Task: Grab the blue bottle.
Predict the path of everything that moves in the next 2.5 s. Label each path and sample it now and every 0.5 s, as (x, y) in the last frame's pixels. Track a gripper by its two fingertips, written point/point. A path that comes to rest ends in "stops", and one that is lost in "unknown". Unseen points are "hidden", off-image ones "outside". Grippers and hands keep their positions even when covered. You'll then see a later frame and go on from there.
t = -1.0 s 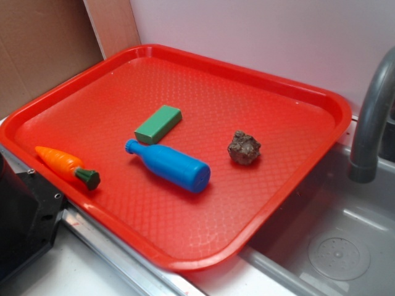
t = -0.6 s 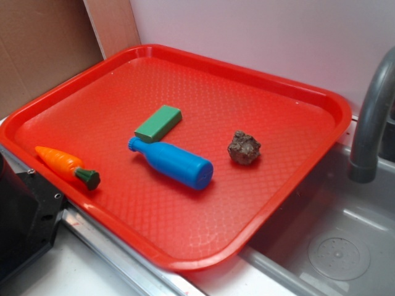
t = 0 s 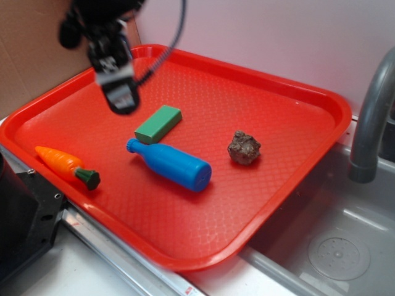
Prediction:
blue plastic bottle: (172, 165) (172, 164) (151, 148) (104, 106) (58, 63) (21, 30)
orange toy carrot: (66, 166) (66, 166) (64, 161) (58, 149) (53, 137) (48, 127)
robot's right gripper: (135, 73)/(138, 105) (171, 131)/(149, 167) (201, 164)/(183, 202) (213, 171)/(199, 203) (133, 116)/(125, 144) (47, 15)/(57, 32)

